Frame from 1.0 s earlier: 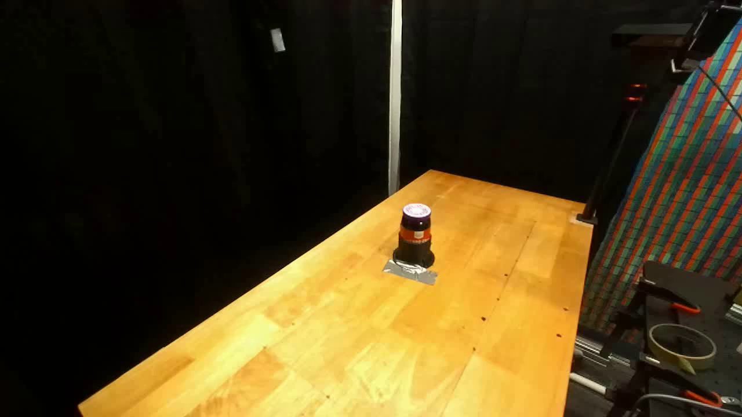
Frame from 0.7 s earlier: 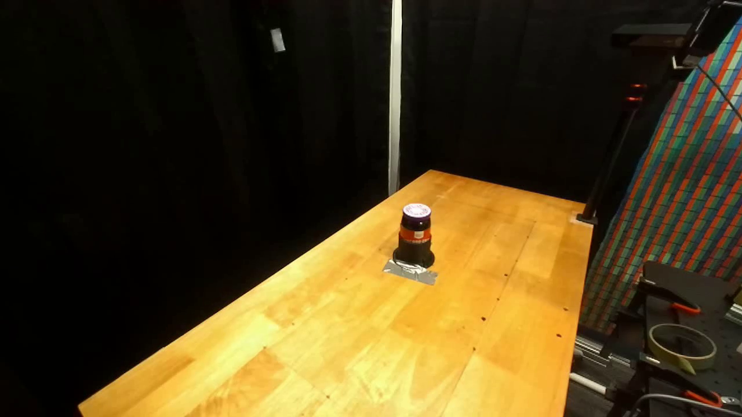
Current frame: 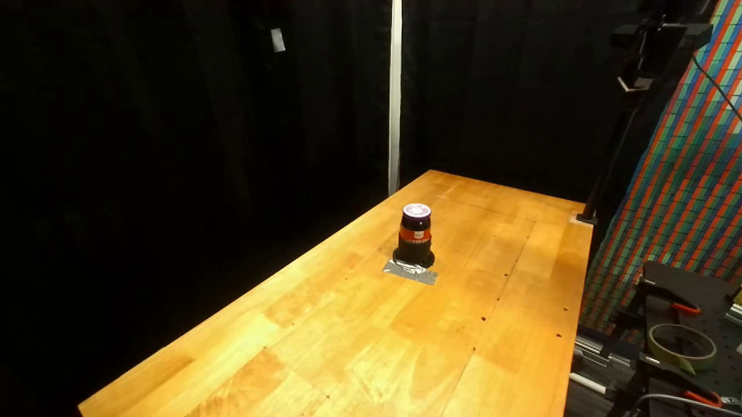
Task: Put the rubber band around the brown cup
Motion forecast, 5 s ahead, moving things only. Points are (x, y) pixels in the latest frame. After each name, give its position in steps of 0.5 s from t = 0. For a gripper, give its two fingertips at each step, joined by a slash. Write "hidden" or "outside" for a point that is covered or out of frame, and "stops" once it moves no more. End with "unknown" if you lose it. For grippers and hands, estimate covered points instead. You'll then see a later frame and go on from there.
white rubber band: (630, 87) (547, 129) (454, 163) (421, 183) (405, 199) (407, 208) (411, 213) (417, 213) (420, 215) (421, 220) (422, 221)
gripper: (621, 88)/(629, 101) (544, 130)/(546, 143) (462, 160)/(449, 175) (430, 179)/(414, 194) (413, 193)/(396, 208) (414, 202)/(398, 217) (418, 208)/(401, 223) (426, 210)/(410, 225) (437, 214)/(422, 228) (443, 225)/(429, 240) (440, 228)/(434, 234)

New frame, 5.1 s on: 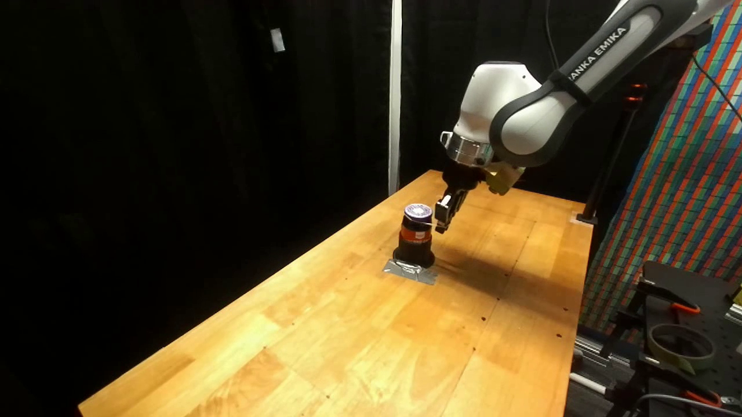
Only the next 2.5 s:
gripper: (443, 229)/(439, 232) (444, 222)/(444, 223) (448, 218)/(447, 219) (449, 215)/(448, 215) (447, 214)/(446, 214) (447, 208)/(445, 209)

